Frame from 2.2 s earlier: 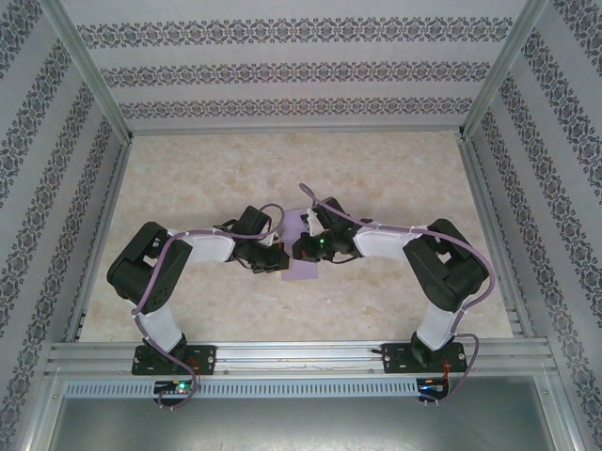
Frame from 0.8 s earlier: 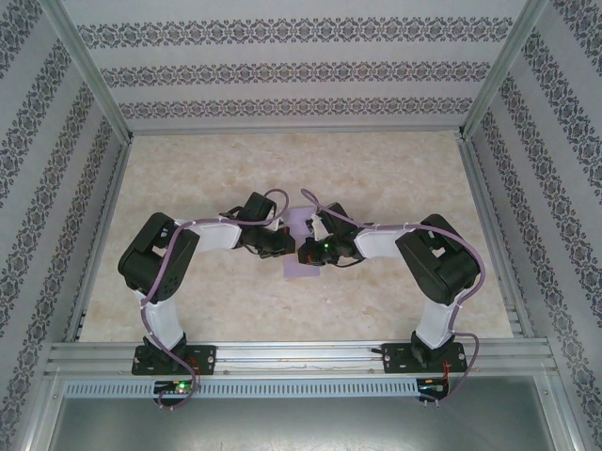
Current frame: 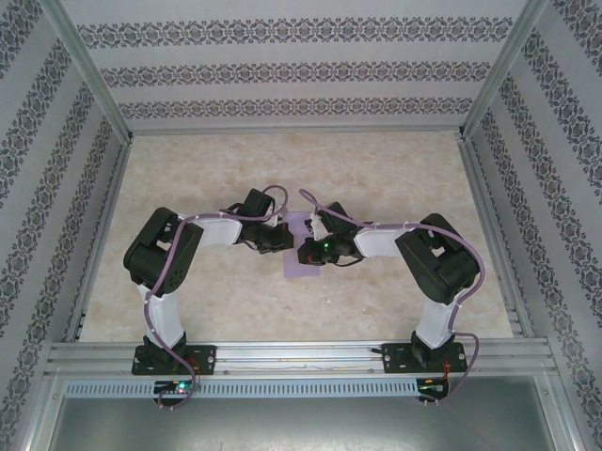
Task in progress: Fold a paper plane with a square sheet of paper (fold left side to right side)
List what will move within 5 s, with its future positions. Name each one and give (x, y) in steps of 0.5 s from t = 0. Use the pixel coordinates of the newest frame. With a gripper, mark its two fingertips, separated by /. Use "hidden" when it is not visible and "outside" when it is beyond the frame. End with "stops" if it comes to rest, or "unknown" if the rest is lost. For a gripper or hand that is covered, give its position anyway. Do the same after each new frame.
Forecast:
robot's left gripper: (292, 246)/(293, 246) (291, 245)/(291, 245) (288, 241)/(289, 241) (287, 233)/(287, 233) (282, 223)/(283, 223) (275, 211)/(275, 211) (271, 211)/(272, 211) (277, 214)/(278, 213) (286, 212)/(286, 212) stops

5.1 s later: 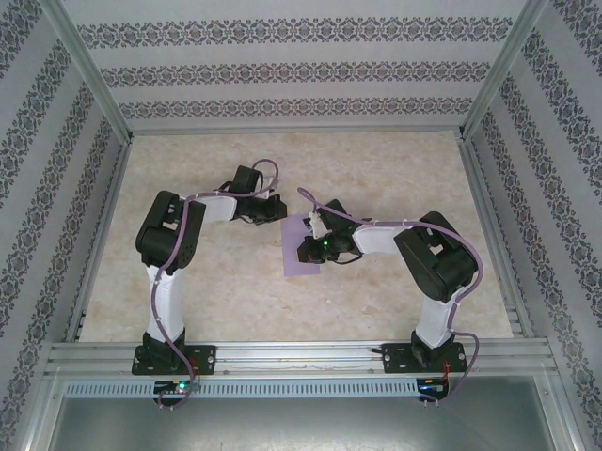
robot's left gripper: (286, 214)/(286, 214) (275, 208)/(275, 208) (281, 236)/(281, 236) (287, 241)/(287, 241) (287, 241)/(287, 241) (286, 241)/(286, 241) (286, 241)/(286, 241) (286, 241)/(286, 241) (286, 241)/(286, 241) (286, 241)/(286, 241) (281, 238)/(284, 237)
robot's right gripper: (300, 260)/(300, 260) (300, 259)/(300, 259) (299, 259)/(299, 259) (299, 259)/(299, 259) (302, 247)/(307, 249) (317, 262)/(325, 265) (313, 266)/(321, 268) (311, 264)/(318, 266) (310, 255)/(316, 258) (311, 242)/(315, 244) (314, 244)/(314, 244)

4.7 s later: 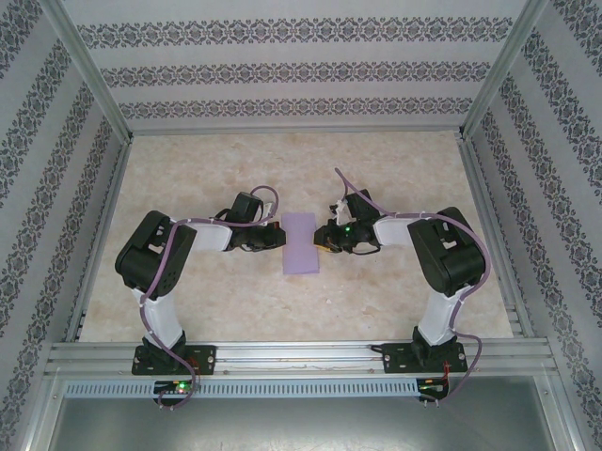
robot's left gripper: (285, 241)/(286, 241) (279, 228)/(284, 228) (292, 257)/(305, 266) (306, 261)/(321, 277) (305, 258)/(314, 267) (313, 261)/(313, 261) (307, 262)/(307, 262) (309, 262)/(309, 262) (306, 260)/(306, 260) (304, 258)/(304, 258) (300, 259)/(300, 259)
robot's right gripper: (312, 243)/(315, 245) (314, 243)/(314, 243) (313, 239)/(313, 239) (312, 238)/(312, 238) (312, 238)/(312, 238) (313, 237)/(314, 238) (336, 232)/(338, 234) (318, 264)/(318, 264) (318, 273)/(318, 273) stops

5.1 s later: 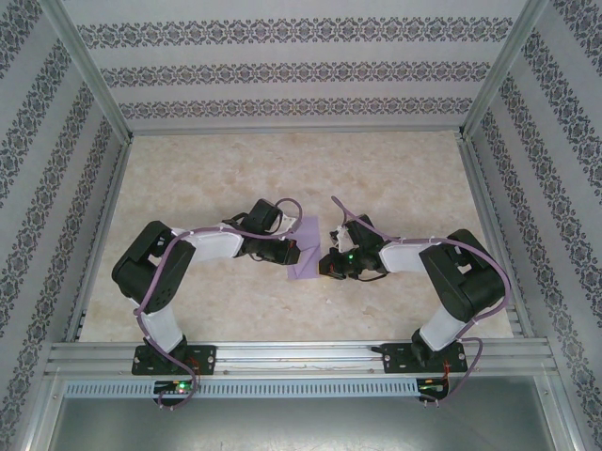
robot's right gripper: (318, 273)/(318, 273) (318, 273)/(318, 273) (318, 273)/(318, 273) (318, 273)/(318, 273) (318, 273)/(318, 273) (317, 273)/(317, 273) (314, 263)/(314, 263) (300, 253)/(300, 253) stops

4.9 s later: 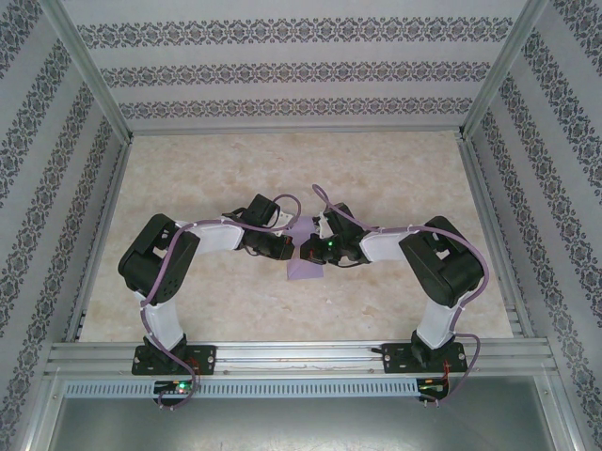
robot's left gripper: (291, 254)/(291, 254) (290, 254)/(292, 254) (285, 248)/(291, 250) (285, 257)/(287, 258) (293, 265)/(294, 265) (293, 269)/(295, 269) (291, 270)/(293, 270) stops

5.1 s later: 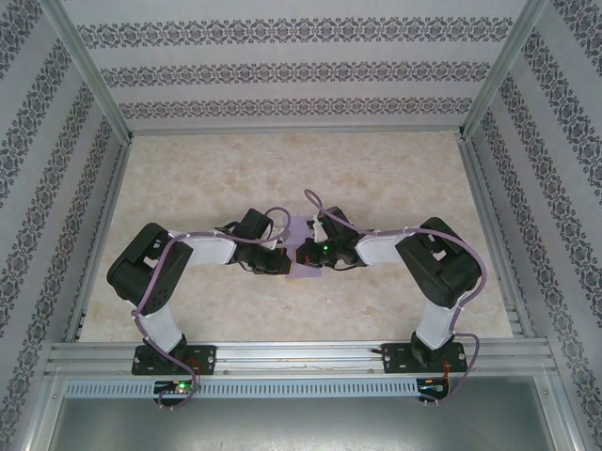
robot's right gripper: (296, 260)/(296, 260) (298, 259)/(298, 259) (307, 251)/(307, 251) (318, 243)/(318, 243) (316, 242)/(316, 242) (300, 257)/(300, 257) (294, 259)/(294, 259) (293, 260)/(293, 260) (295, 261)/(295, 261) (303, 254)/(303, 254) (306, 252)/(306, 252)

